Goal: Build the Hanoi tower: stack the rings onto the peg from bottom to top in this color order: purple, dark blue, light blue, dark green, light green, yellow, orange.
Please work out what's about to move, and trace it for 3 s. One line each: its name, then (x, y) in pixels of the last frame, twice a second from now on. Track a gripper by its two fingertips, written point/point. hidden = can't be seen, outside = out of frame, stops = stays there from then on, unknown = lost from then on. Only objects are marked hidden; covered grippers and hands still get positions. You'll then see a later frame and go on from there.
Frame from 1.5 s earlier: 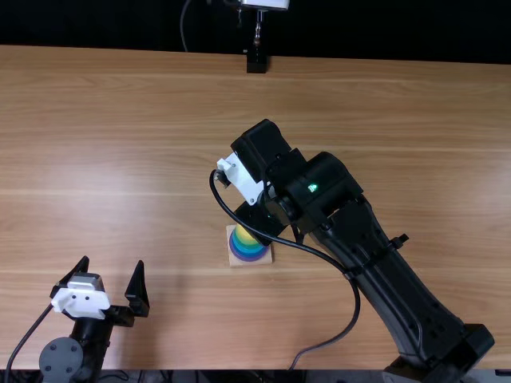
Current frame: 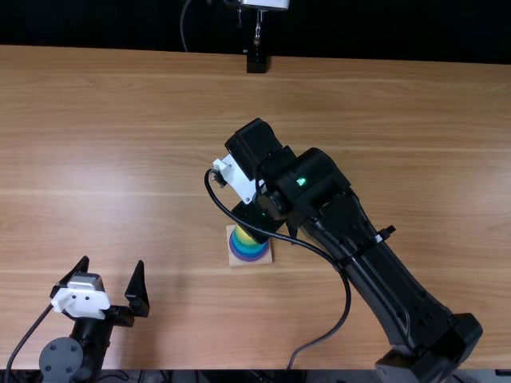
robot's right gripper: (243, 223)/(260, 205) (241, 225)/(257, 208) (229, 223)/(257, 193) (241, 165)/(283, 132) (355, 192)/(414, 175) (376, 251)/(435, 246) (373, 260)/(429, 258)

